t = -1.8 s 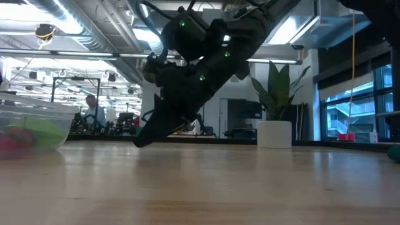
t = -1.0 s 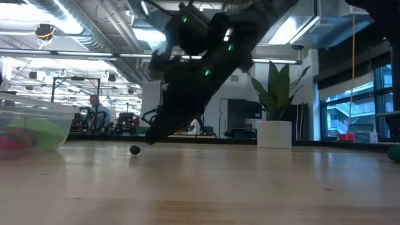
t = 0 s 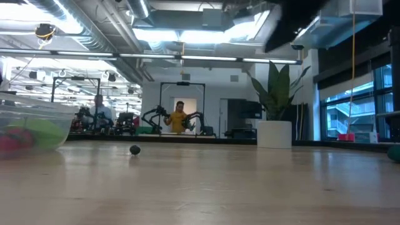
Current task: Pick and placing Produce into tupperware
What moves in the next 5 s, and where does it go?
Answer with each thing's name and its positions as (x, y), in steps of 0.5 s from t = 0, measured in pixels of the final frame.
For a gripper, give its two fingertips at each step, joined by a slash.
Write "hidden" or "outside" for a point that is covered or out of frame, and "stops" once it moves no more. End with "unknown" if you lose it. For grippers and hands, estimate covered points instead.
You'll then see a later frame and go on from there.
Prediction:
robot's left gripper: outside (142, 70)/(136, 66) (144, 130)/(134, 130) (140, 146)/(131, 147) (134, 159)/(127, 161) (131, 161)/(127, 162) (131, 142)/(129, 142) (107, 63)/(106, 58) (30, 88)/(30, 87) (18, 113)/(17, 112) (42, 104)/(40, 97)
robot's right gripper: (263, 47)/(262, 52) (295, 33)/(293, 43) (297, 30)/(295, 40) (298, 32)/(296, 41) (298, 32)/(296, 41) (298, 32)/(296, 41) (298, 32)/(296, 41) (297, 31)/(295, 41) (296, 28)/(294, 38) stops

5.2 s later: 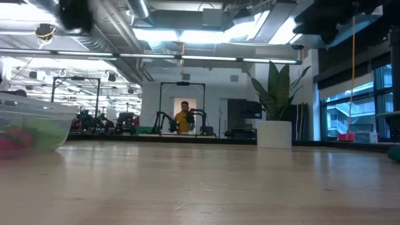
robot's left gripper: (88, 50)/(86, 34) outside (119, 15)/(118, 5) (106, 37)/(104, 27) (110, 59)/(109, 50) (111, 63)/(111, 55) (111, 62)/(112, 57) (112, 69)/(113, 65) stops
robot's right gripper: (295, 22)/(292, 33) outside/(308, 3) (302, 30)/(304, 34) (321, 35)/(322, 41) (322, 32)/(323, 38) (322, 33)/(323, 39) (320, 37)/(321, 43) (321, 43)/(322, 49) (311, 51)/(313, 57) (303, 68)/(305, 74) (303, 69)/(305, 75)

